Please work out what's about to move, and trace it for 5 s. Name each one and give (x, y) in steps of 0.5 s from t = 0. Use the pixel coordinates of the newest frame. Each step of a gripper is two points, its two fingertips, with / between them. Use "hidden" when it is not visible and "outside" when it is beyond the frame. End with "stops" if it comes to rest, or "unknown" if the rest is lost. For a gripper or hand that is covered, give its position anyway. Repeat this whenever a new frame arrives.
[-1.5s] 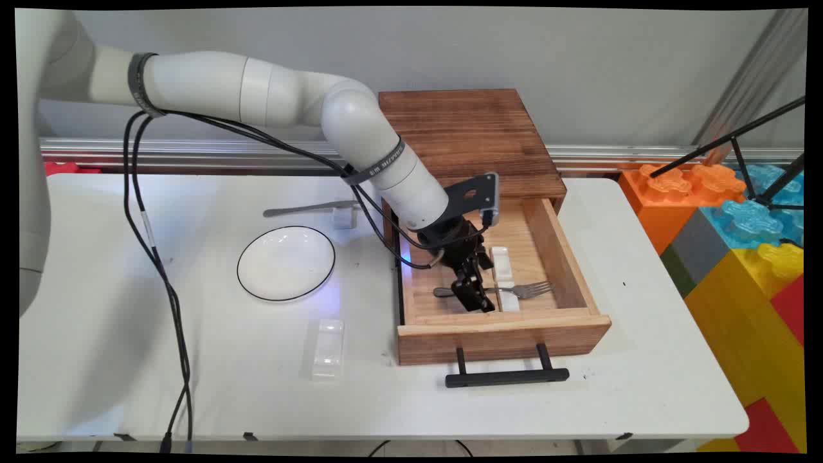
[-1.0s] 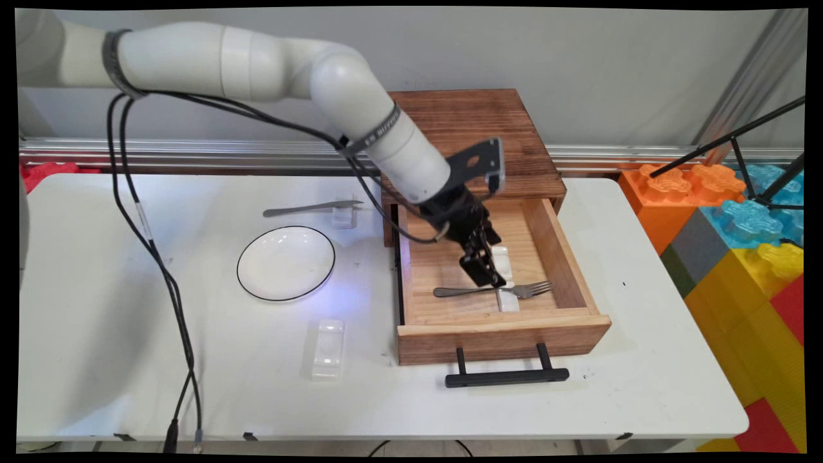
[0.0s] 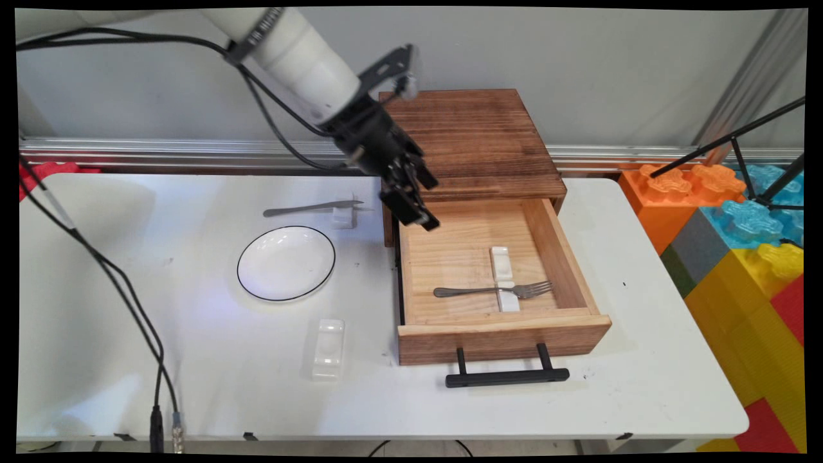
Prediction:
black robot gripper: (433, 226)/(432, 184) (390, 212)/(389, 172) (346, 197)/(346, 160) (313, 186)/(314, 150) (303, 182)/(305, 150) (294, 190)/(299, 159) (291, 203)/(297, 174) (295, 211)/(302, 182) (301, 215)/(308, 187) (306, 218)/(312, 192) (311, 213)/(313, 201)

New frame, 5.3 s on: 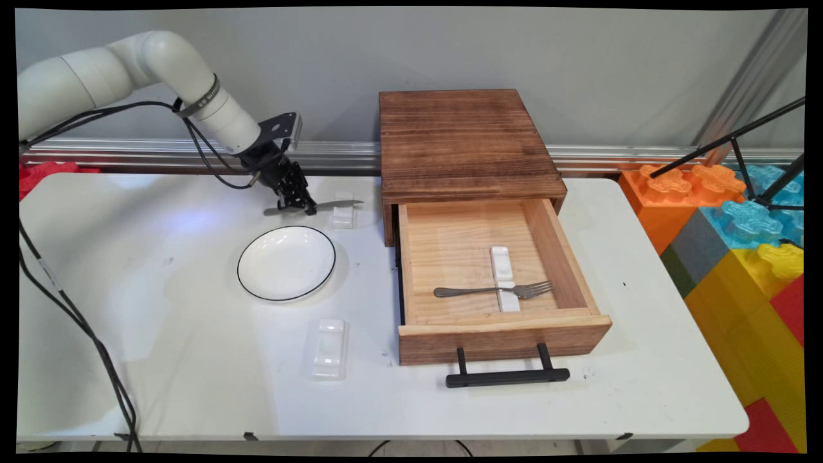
silver table knife: (312, 206) (312, 203) (305, 183) (303, 159) (312, 140) (385, 154) (457, 175) (488, 203) (493, 227) (488, 244) (482, 253)
black robot gripper: (312, 212)/(314, 205) (313, 210)/(314, 202) (305, 190)/(306, 183) (304, 167)/(305, 159) (312, 148)/(313, 140) (382, 163)/(383, 154) (453, 184)/(454, 175) (486, 213)/(486, 204) (491, 237)/(491, 228) (485, 252)/(485, 244) (482, 260)/(482, 252)

